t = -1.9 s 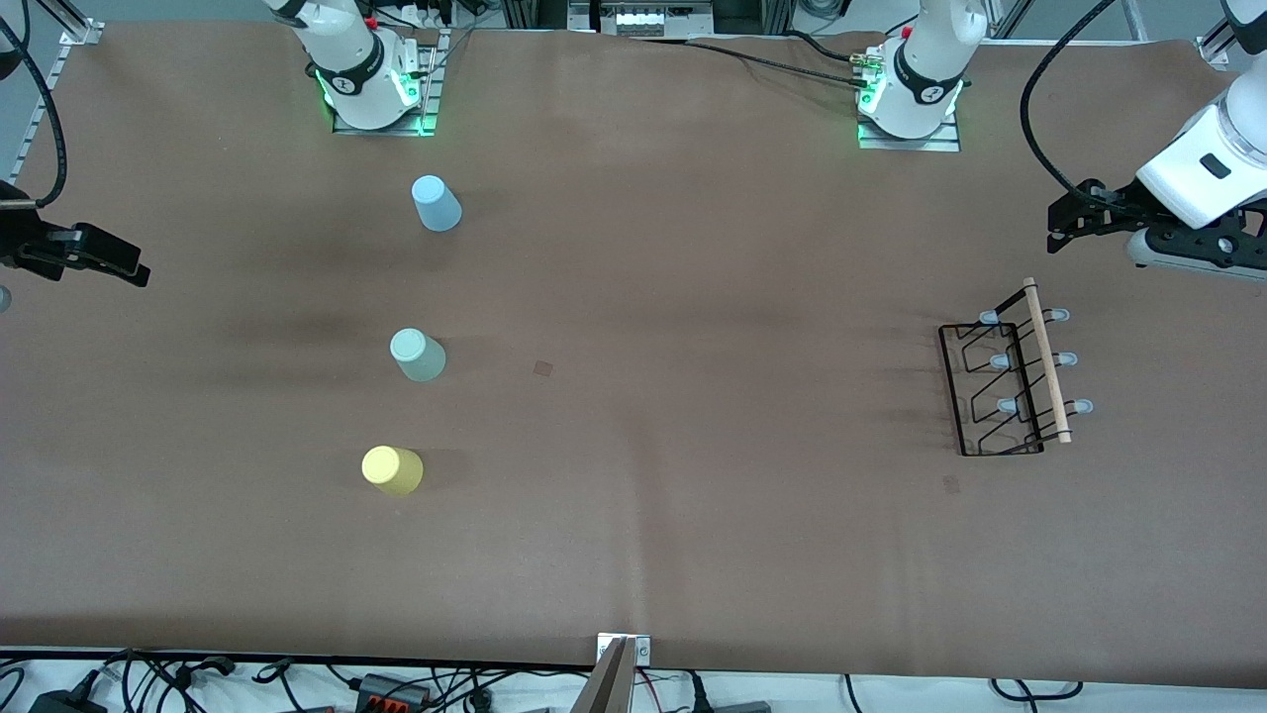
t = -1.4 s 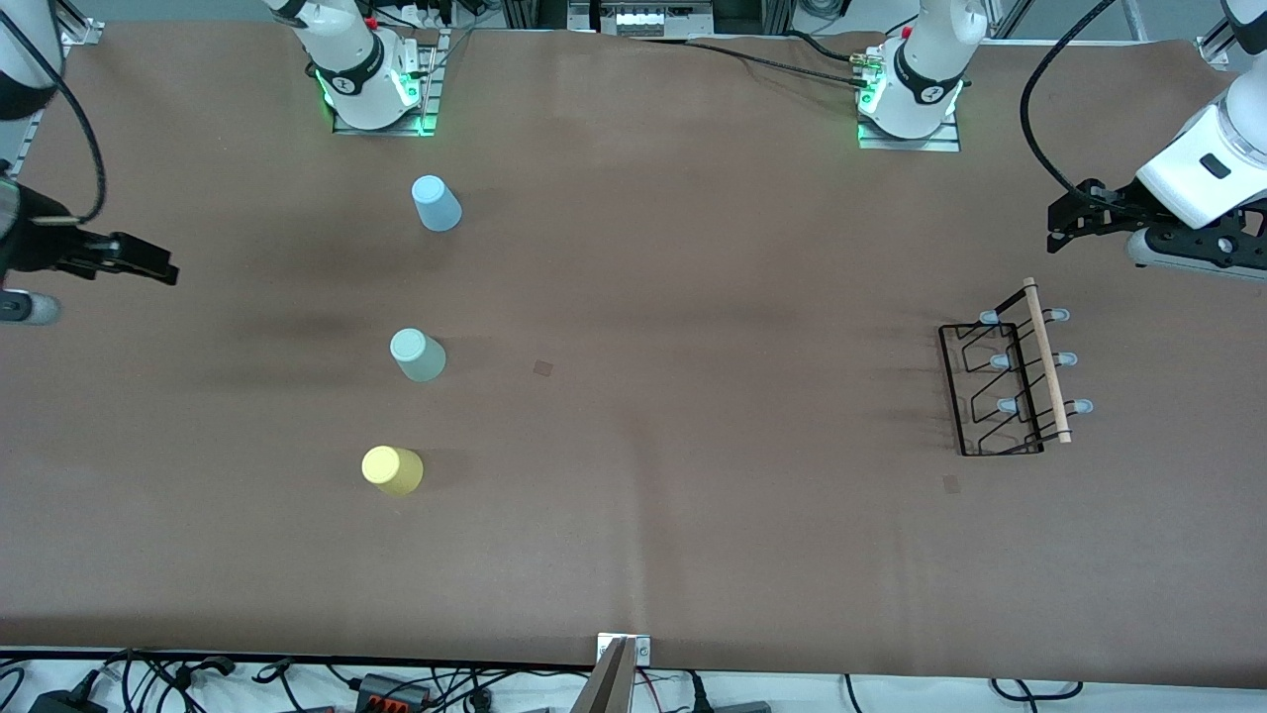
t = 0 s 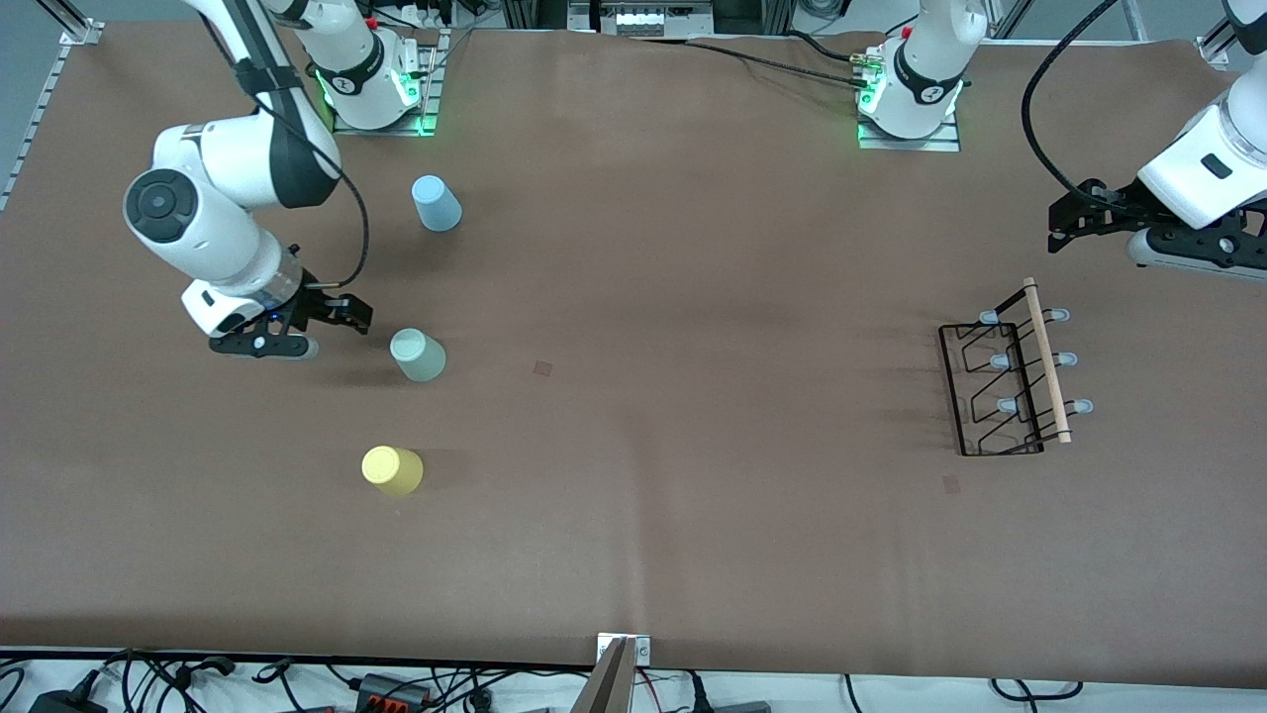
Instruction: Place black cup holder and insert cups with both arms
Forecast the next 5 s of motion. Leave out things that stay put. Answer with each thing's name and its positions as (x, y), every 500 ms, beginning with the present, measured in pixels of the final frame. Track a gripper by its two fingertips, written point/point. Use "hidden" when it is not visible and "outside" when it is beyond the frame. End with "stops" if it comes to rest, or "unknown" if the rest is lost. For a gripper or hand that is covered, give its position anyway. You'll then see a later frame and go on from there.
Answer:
pale green cup: (418, 355) (418, 355) (418, 355) (418, 355) (418, 355) (418, 355) (418, 355) (418, 355) (417, 358) (411, 357) (386, 332)
robot's left gripper: (1050, 248)/(1130, 261) (1050, 248)/(1130, 261) (1050, 248)/(1130, 261) (1050, 248)/(1130, 261) (1050, 248)/(1130, 261) (1046, 248)/(1124, 261) (1042, 303)/(1110, 310) (1020, 356)/(1077, 359) (1024, 358)/(1054, 358) (1026, 360)/(1055, 359) (1031, 360)/(1041, 360)
robot's right gripper: (306, 327)/(362, 330) (318, 325)/(374, 327) (319, 325)/(375, 327) (321, 325)/(377, 327) (327, 325)/(383, 326) (350, 332)/(405, 333) (370, 348)/(422, 349) (380, 349)/(431, 349) (392, 349)/(432, 349) (390, 352)/(426, 351) (356, 318)/(396, 318)

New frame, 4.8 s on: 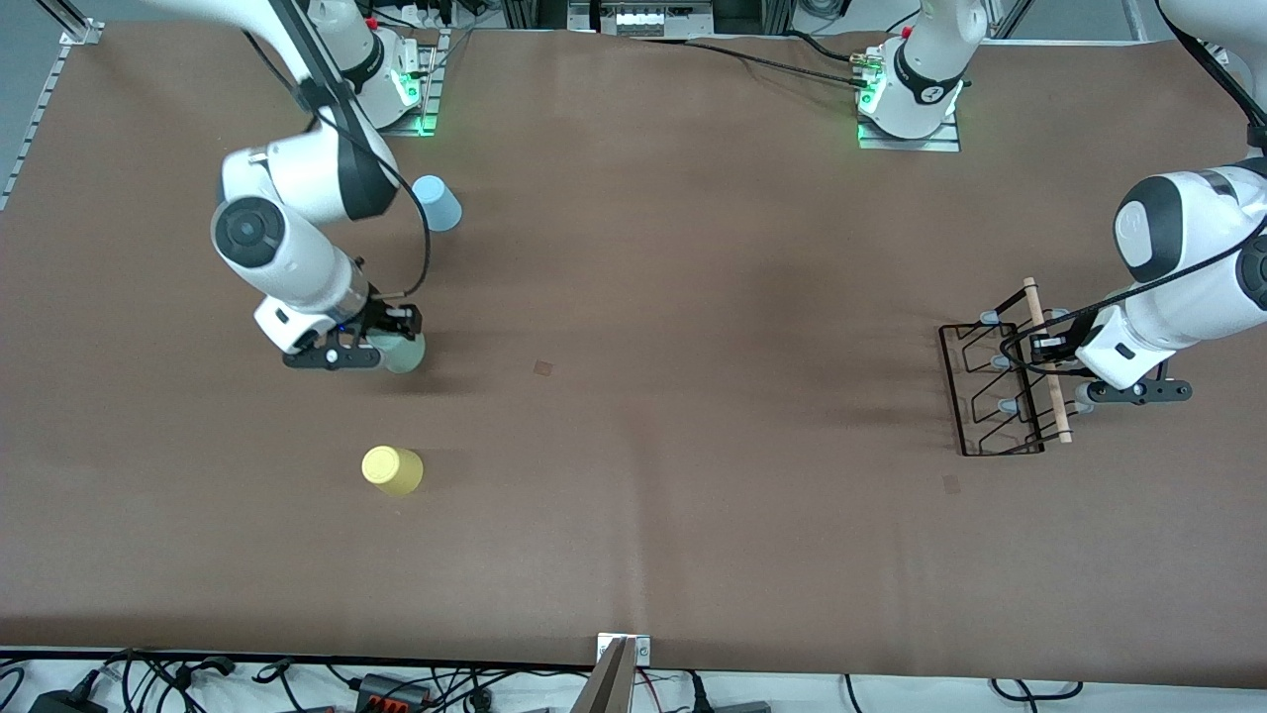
black wire cup holder with wooden handle: (1010, 374) (988, 364) (825, 346) (715, 341) (702, 338) (694, 334) stops
pale green cup: (396, 347) (369, 309) (354, 276) (365, 273) (367, 274) (369, 275) (370, 275) (428, 274) (547, 261) (617, 243) (631, 250)
robot's left gripper: (1032, 360)/(1042, 360) (1006, 349)/(1016, 350) (848, 319)/(860, 322) (720, 310)/(730, 311) (685, 310)/(695, 310) (675, 317)/(717, 316) (834, 340)/(903, 339) (1003, 340)/(1082, 350) (1046, 301)/(1127, 317) (1049, 296)/(1133, 321) (1053, 301)/(1138, 315)
robot's right gripper: (371, 337)/(409, 336) (338, 293)/(380, 293) (319, 257)/(364, 257) (332, 258)/(377, 257) (334, 259)/(379, 258) (334, 259)/(379, 258) (335, 260)/(379, 259) (399, 262)/(442, 266) (534, 239)/(571, 253) (603, 220)/(638, 235) (619, 228)/(654, 243)

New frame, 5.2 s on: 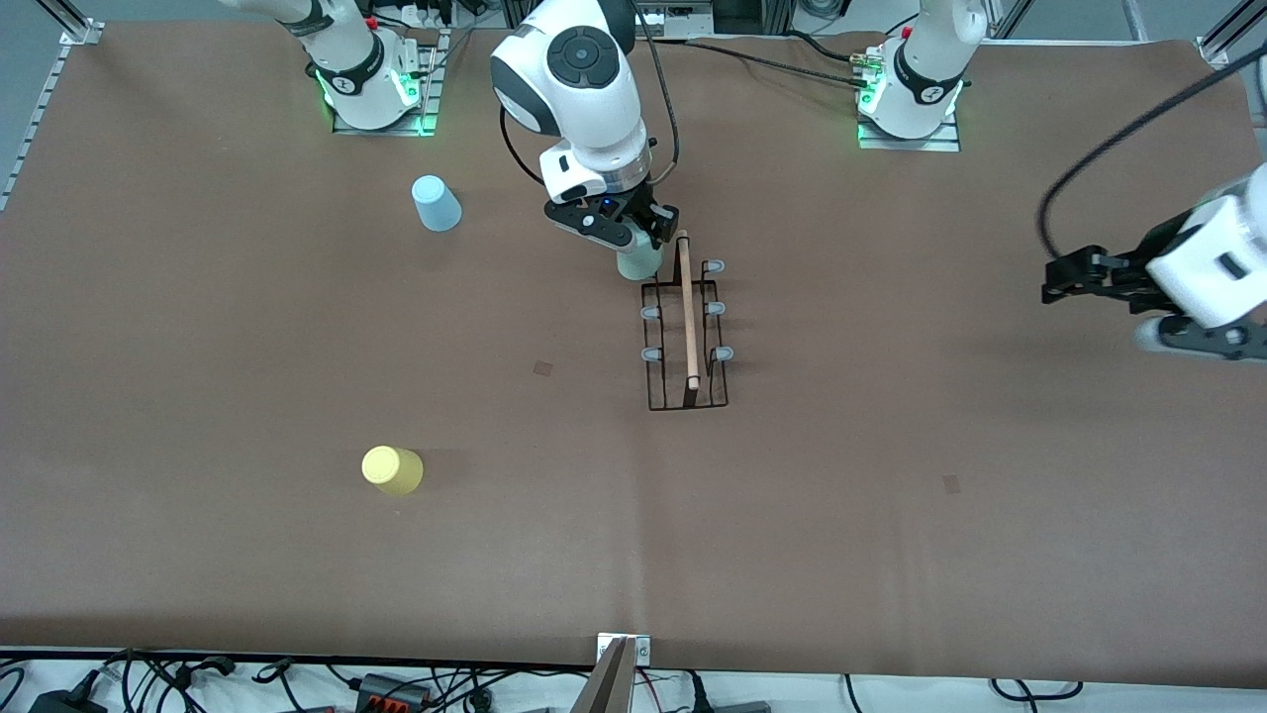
pale green cup: (637, 254) (641, 256) (647, 262) (651, 266) (648, 273) (651, 284) stops
robot's left gripper: (1043, 296)/(1122, 306) (1059, 275)/(1142, 282) (1051, 274)/(1133, 282) stops
robot's right gripper: (621, 231)/(656, 244) (629, 232)/(665, 245) (637, 240)/(672, 253) (637, 241)/(673, 254) (632, 249)/(667, 262) (615, 256)/(667, 274) (459, 321)/(519, 332) (335, 393)/(394, 392) (337, 448)/(395, 444) (353, 472)/(408, 468) (366, 475)/(404, 471)

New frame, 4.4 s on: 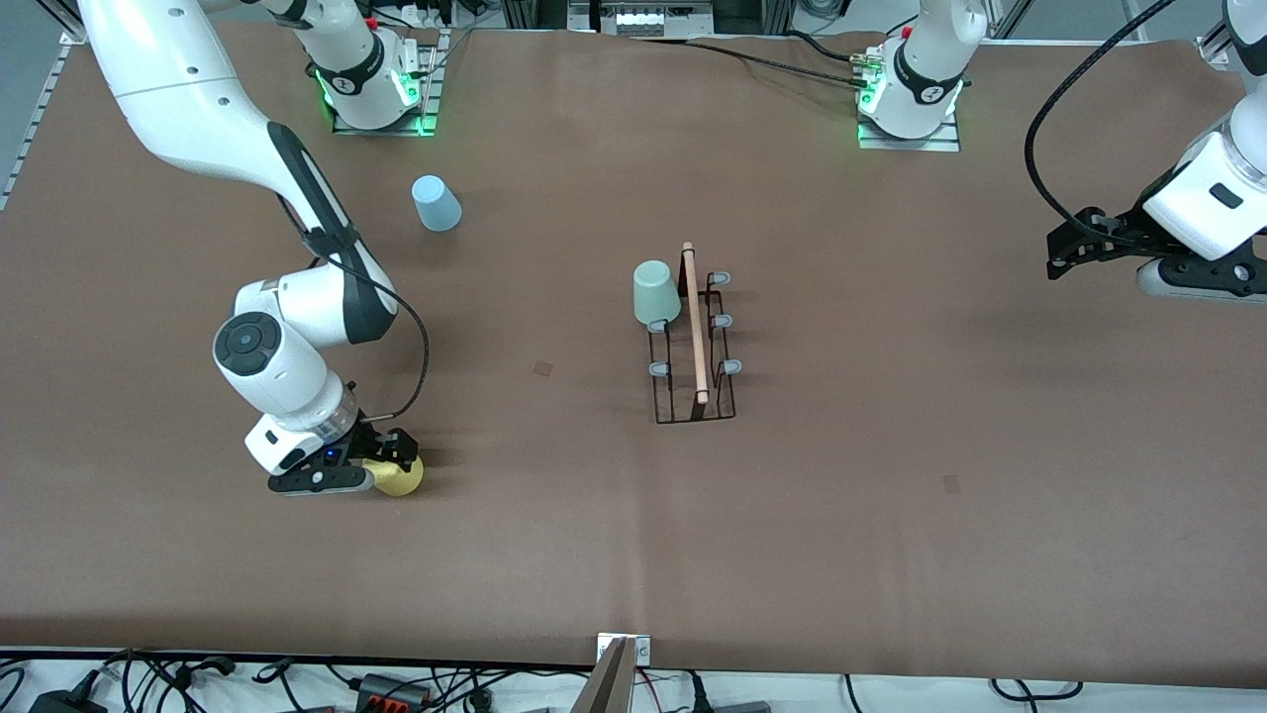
yellow cup: (392, 469) (393, 458) (395, 444) (508, 371) (565, 365) (618, 363) (657, 363) (663, 368) stops
robot's right gripper: (349, 472)/(405, 468) (365, 474)/(404, 471) (365, 442)/(408, 439) (472, 360)/(517, 367) (592, 338)/(635, 346) (622, 343)/(665, 349) (629, 354)/(670, 360) (636, 356)/(677, 363) (592, 363)/(653, 376) (352, 332)/(422, 347) (120, 290)/(200, 305)

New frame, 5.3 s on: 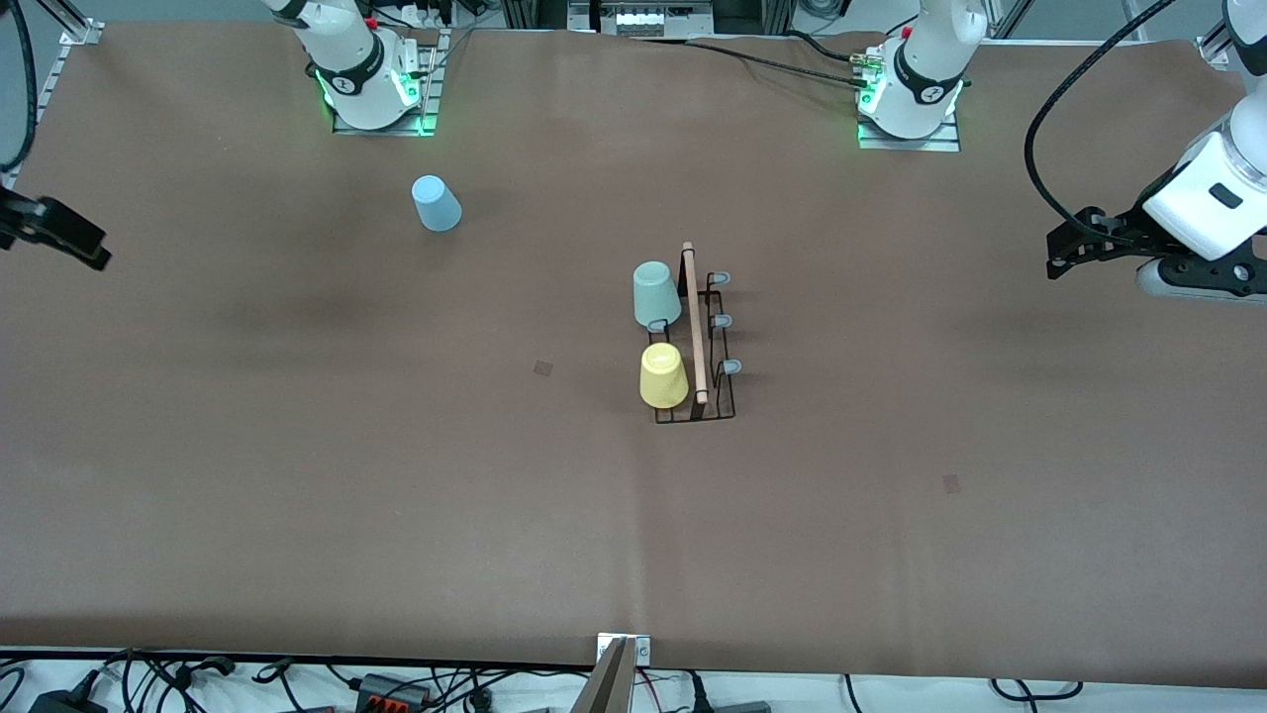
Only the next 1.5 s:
robot's left gripper: (1049, 273)/(1131, 281) (1044, 275)/(1124, 283) (1026, 274)/(1104, 284) (1026, 276)/(1103, 285)
robot's right gripper: (18, 245)/(104, 264) (46, 265)/(124, 275) (63, 266)/(142, 274) (74, 261)/(153, 270)

